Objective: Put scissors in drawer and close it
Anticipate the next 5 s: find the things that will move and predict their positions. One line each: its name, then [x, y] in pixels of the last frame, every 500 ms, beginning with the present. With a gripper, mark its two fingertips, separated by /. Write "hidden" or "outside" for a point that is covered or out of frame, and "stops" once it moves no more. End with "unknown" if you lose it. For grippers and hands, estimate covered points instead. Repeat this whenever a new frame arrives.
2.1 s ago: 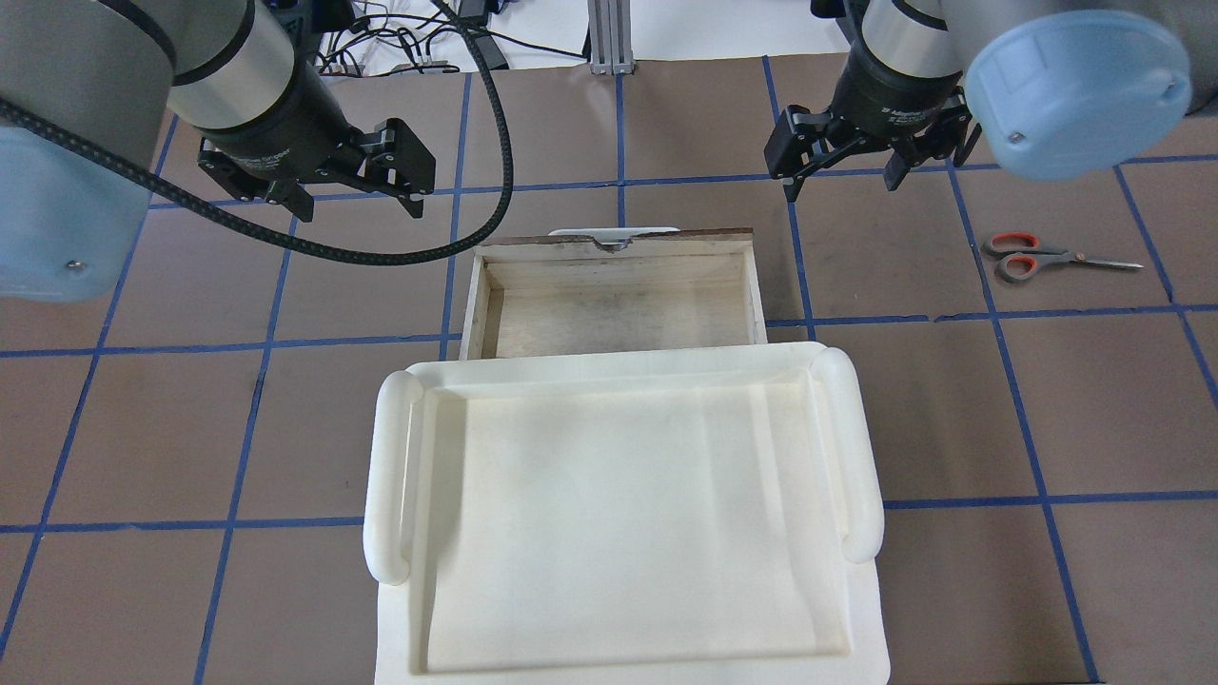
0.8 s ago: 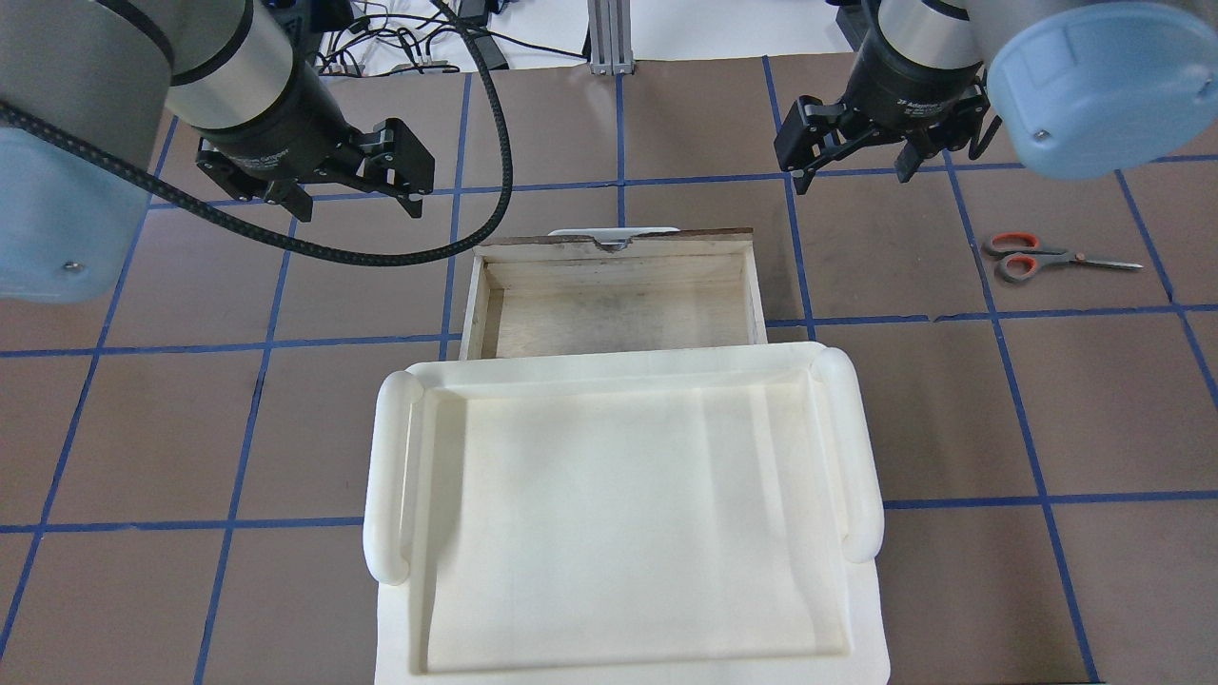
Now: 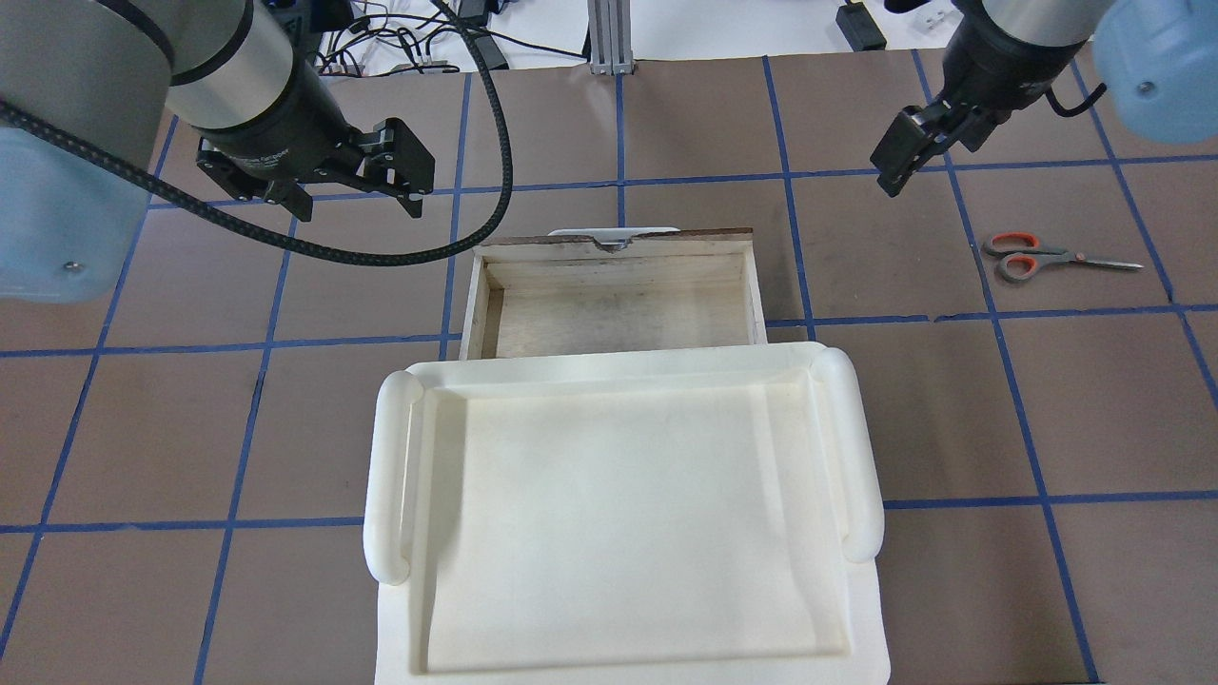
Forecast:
orange and gray scissors: [1052, 257] [1052, 257] [1052, 257] [1052, 257] [1052, 257] [1052, 257] [1052, 257] [1052, 257] [1060, 244] [1067, 221] [1042, 183]
robot's left gripper: [314, 209]/[415, 205] [315, 209]/[415, 205] [321, 210]/[421, 205] [315, 212]/[417, 207] [318, 213]/[419, 207] [318, 218]/[419, 213] [323, 226]/[424, 221] [329, 228]/[429, 222] [330, 231]/[430, 226] [320, 230]/[422, 227] [296, 217]/[399, 223]
robot's right gripper: [891, 186]/[966, 144] [971, 179]/[1018, 118] [1032, 179]/[1051, 113] [1060, 197]/[1061, 134] [1073, 232]/[1063, 174] [1078, 260]/[1065, 205] [1067, 276]/[1053, 224] [1063, 275]/[1051, 234] [1063, 259]/[1056, 238] [1072, 228]/[1066, 205] [1051, 191]/[1044, 167]

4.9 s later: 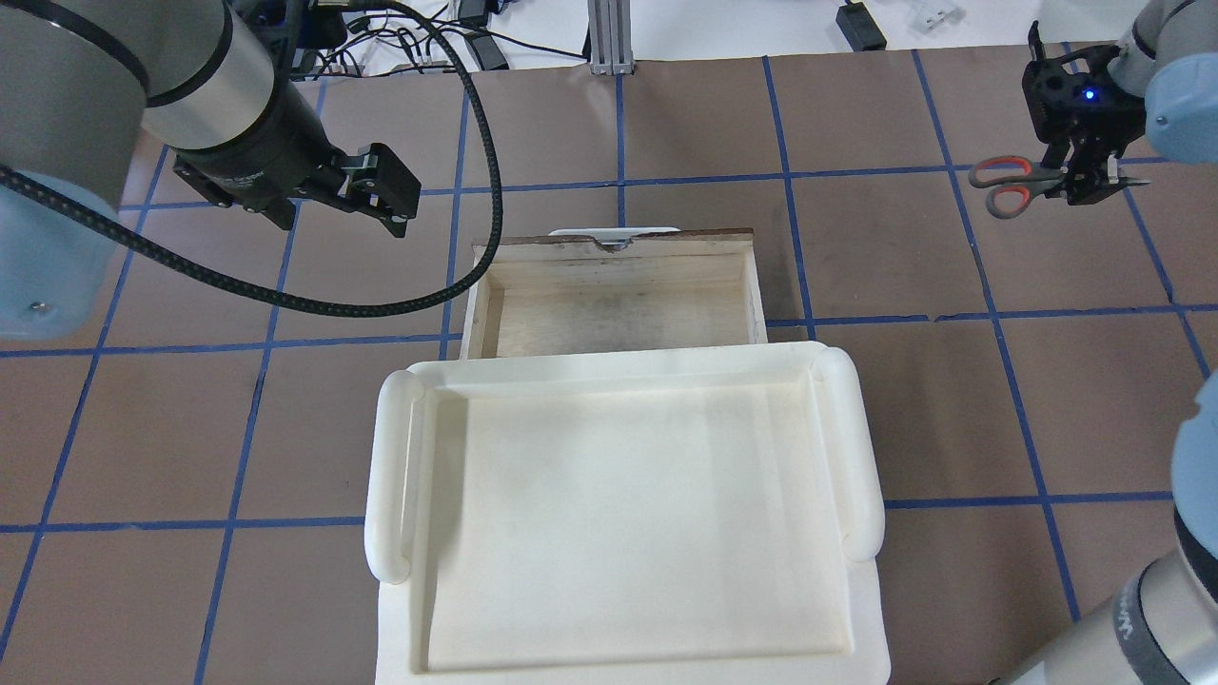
orange and gray scissors: [1049, 185] [993, 171] [861, 201] [721, 237] [657, 277] [615, 311] [613, 324] [613, 334] [612, 340] stops
robot's left gripper: [296, 217]/[400, 224] [293, 220]/[398, 222] [290, 240]/[395, 237] [289, 251]/[395, 250] [293, 253]/[399, 251] [289, 255]/[395, 254] [285, 253]/[391, 252] [288, 241]/[393, 239] [296, 255]/[400, 251] [302, 266]/[404, 263] [299, 264]/[403, 262]
robot's right gripper: [1054, 194]/[1047, 170] [996, 182]/[991, 156] [866, 201]/[864, 173] [724, 253]/[724, 224] [657, 296]/[658, 268] [618, 328]/[619, 301] [616, 342]/[617, 316] [617, 352]/[619, 326] [616, 360]/[619, 335] [610, 364]/[614, 339] [605, 364]/[613, 313]

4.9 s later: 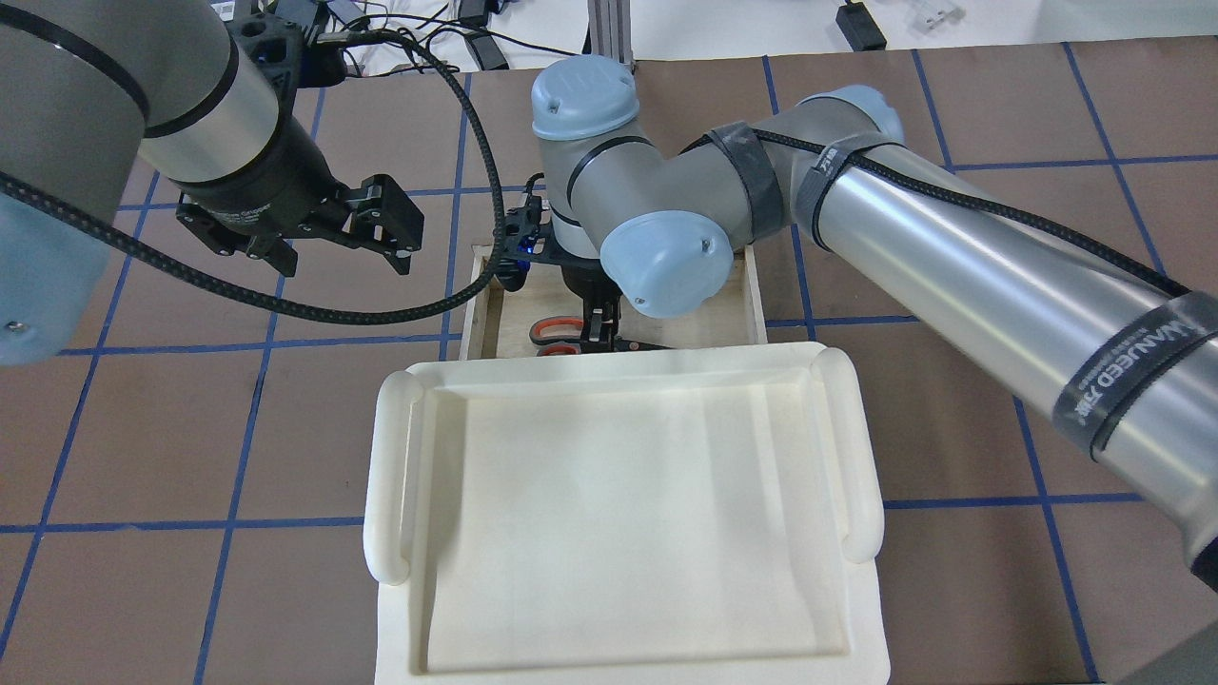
robot's left gripper: [299, 264]/[403, 262] [301, 264]/[404, 263] [321, 263]/[420, 258] [391, 233]/[482, 229] [469, 199]/[552, 194] [540, 184]/[615, 182] [567, 187]/[636, 186] [582, 199]/[649, 199] [584, 224]/[648, 224] [582, 244]/[646, 244] [582, 246]/[647, 246]
robot's right gripper: [606, 366]/[613, 319] [610, 298]/[649, 236] [682, 219]/[754, 179] [747, 176]/[834, 156] [794, 179]/[887, 158] [805, 195]/[901, 173] [799, 194]/[895, 175] [799, 194]/[895, 174] [787, 194]/[882, 175] [790, 192]/[885, 172] [795, 205]/[890, 185]

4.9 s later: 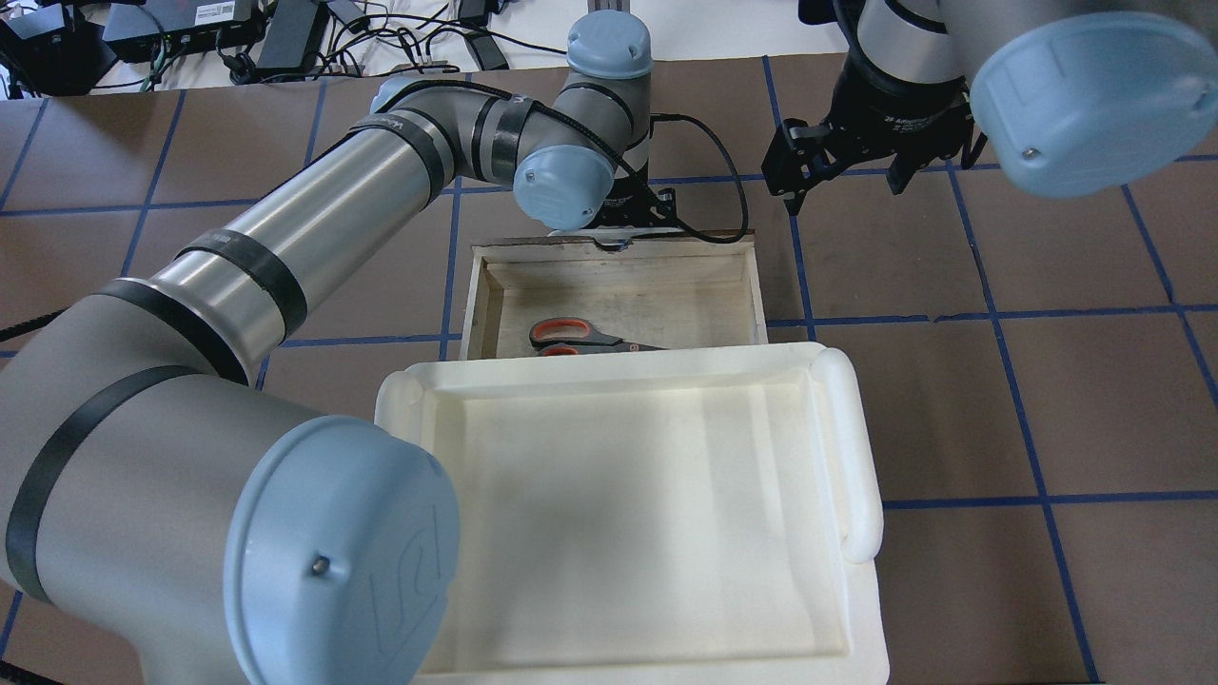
orange and gray scissors: [605, 346] [603, 350] [603, 355] [601, 367] [601, 376] hidden hidden hidden hidden hidden hidden
wooden drawer with white handle: [615, 316] [615, 319] [615, 324] [613, 335] [613, 343] [613, 357] [613, 374] [613, 396] [615, 428] hidden hidden
robot's left gripper: [582, 246]/[647, 246] [583, 244]/[650, 244] [581, 246]/[649, 246] [577, 254]/[646, 254] [574, 261]/[644, 262] [567, 275]/[638, 276] [558, 289]/[631, 291] [550, 310]/[623, 313] [541, 342]/[617, 347] [530, 360]/[608, 367] [528, 364]/[608, 371]
robot's right gripper: [794, 205]/[889, 185] [799, 200]/[898, 181] [801, 200]/[899, 181] [805, 199]/[904, 181] [807, 200]/[906, 182] [807, 199]/[906, 180] [811, 199]/[910, 180] [811, 198]/[911, 180] [817, 193]/[917, 175] [844, 185]/[945, 172] [844, 183]/[947, 170]

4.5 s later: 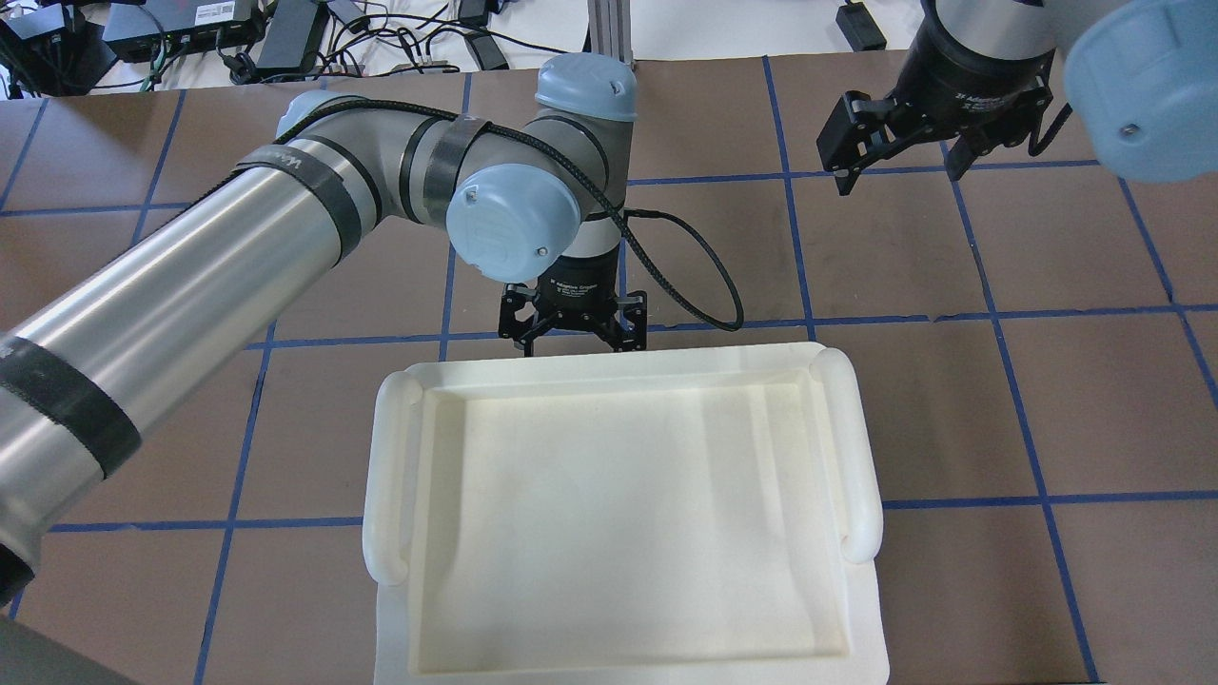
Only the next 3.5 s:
robot's left gripper: [530, 360]/[608, 367] [528, 363]/[608, 370] [516, 279]/[598, 281] [470, 212]/[565, 209] [447, 219]/[550, 213] [377, 231]/[481, 231] [323, 227]/[426, 232] [316, 231]/[420, 237]

